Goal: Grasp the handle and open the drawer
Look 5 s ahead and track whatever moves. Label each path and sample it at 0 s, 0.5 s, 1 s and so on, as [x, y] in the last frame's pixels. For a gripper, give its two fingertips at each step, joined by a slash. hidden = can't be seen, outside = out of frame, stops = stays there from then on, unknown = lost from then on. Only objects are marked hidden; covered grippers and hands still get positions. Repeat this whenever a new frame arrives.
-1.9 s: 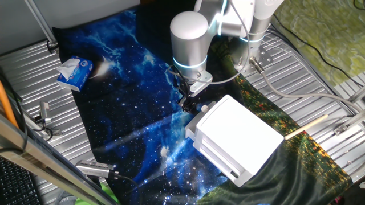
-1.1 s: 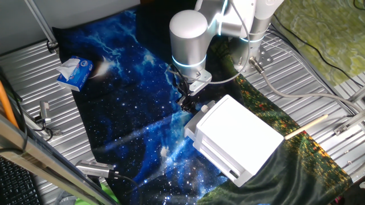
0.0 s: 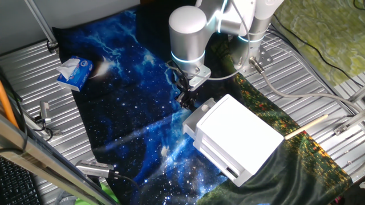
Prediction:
gripper: [191, 104]/[188, 108] [190, 104]/[187, 107] [189, 102]/[186, 106] [188, 101]/[184, 104] [187, 100]/[184, 104] [187, 100]/[184, 104] [190, 96]/[181, 105] [189, 95]/[181, 102] [184, 94]/[182, 95] [180, 96]/[180, 96] [181, 108]/[181, 108]

